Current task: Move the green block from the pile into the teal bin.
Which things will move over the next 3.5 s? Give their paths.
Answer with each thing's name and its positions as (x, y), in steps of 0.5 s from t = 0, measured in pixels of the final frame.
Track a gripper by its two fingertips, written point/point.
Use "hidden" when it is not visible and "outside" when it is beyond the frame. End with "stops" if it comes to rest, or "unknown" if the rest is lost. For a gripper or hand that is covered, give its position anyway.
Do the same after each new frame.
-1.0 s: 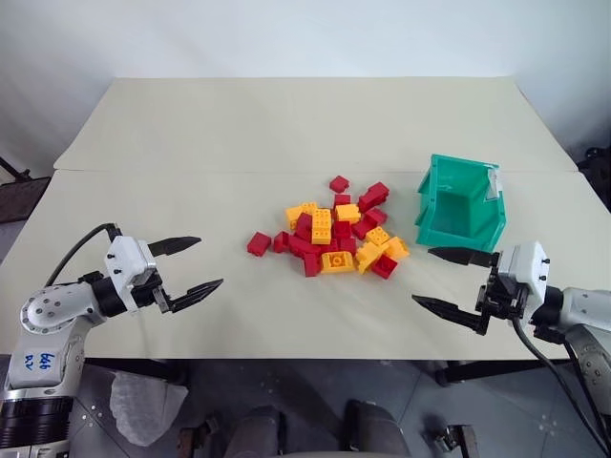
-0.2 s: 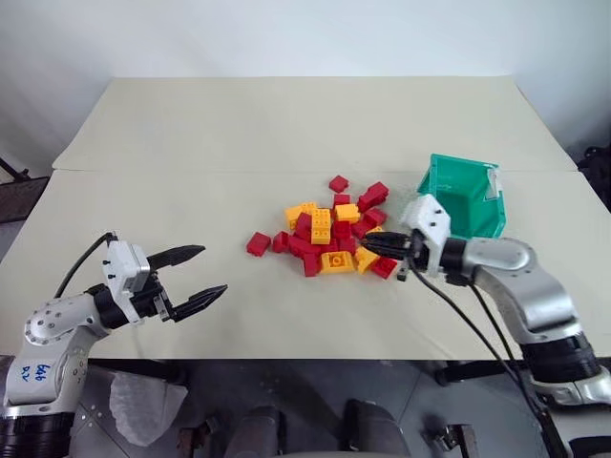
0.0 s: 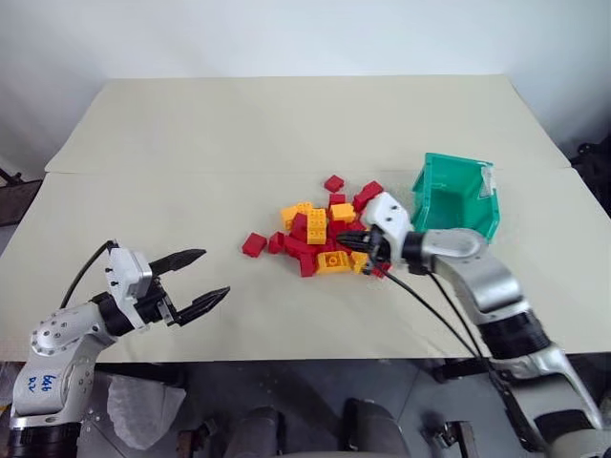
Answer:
green block: hidden hidden (311, 225) (312, 222) (312, 222) (313, 222) (312, 223) (376, 184)
long yellow block: (316, 226) (306, 209) (306, 204) (303, 201) (303, 200) (303, 200) (303, 200) (311, 200)
left gripper: (207, 251)/(231, 287) (214, 246)/(241, 280) (228, 244)/(254, 279) (227, 241)/(252, 275) (226, 238)/(251, 272) (227, 235)/(253, 270) (229, 232)/(255, 267) (237, 228)/(261, 265)
right gripper: (337, 235)/(335, 239) (301, 224)/(302, 230) (306, 234)/(303, 240) (319, 224)/(315, 230) (322, 209)/(308, 229) (315, 207)/(299, 231) (313, 212)/(302, 231) (383, 169)/(365, 189)

